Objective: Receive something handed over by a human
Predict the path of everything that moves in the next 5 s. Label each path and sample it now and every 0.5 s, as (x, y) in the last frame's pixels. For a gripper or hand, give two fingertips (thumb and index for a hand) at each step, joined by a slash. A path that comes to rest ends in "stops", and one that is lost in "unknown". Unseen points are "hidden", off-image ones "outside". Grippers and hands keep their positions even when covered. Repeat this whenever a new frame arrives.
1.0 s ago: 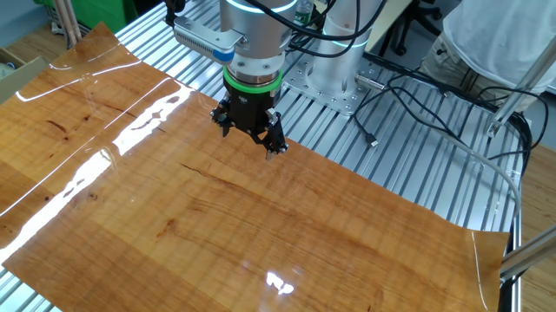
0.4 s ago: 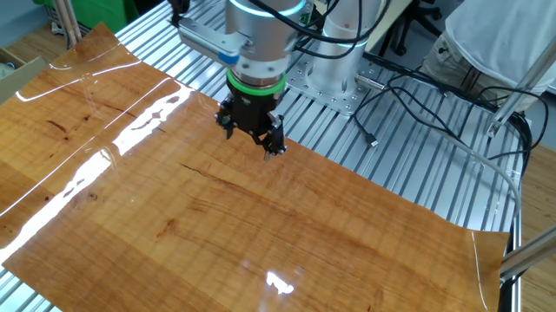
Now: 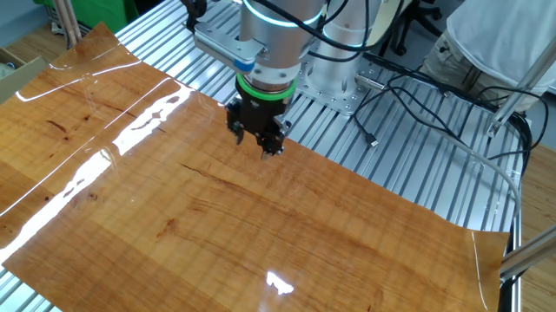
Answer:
red-handled tool: hidden (457, 8) hidden hidden hidden hidden (307, 120) (284, 138) (281, 144) stops
human hand: outside (457, 11)/(452, 16) outside outside outside outside (317, 117)/(301, 115) (300, 132)/(288, 131) (296, 135)/(286, 135) (300, 134)/(289, 134) (313, 139)/(304, 135)
gripper: (265, 156)/(240, 142) (260, 150)/(255, 148) (257, 152)/(257, 152) (258, 154)/(258, 154) (258, 155)/(258, 155) (261, 158)/(259, 157) (267, 165)/(259, 159) (278, 172)/(254, 153) (288, 169)/(255, 140) (284, 166)/(262, 148) (280, 162)/(267, 151)

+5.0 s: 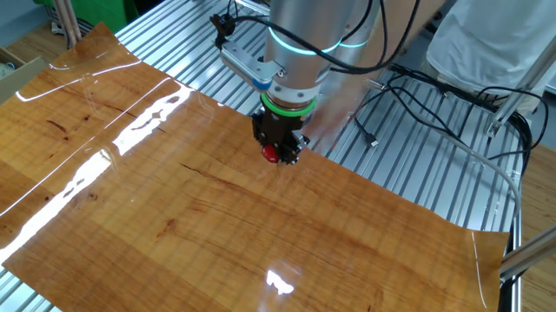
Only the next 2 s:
red-handled tool: (281, 144) (268, 158) (255, 166) (248, 175) (246, 179)
human hand: (313, 139)/(304, 135) (440, 36)/(435, 45) outside outside outside
gripper: (280, 162)/(267, 151) (268, 177)/(255, 166) (253, 187)/(239, 177) (247, 194)/(232, 185) (247, 197)/(233, 189)

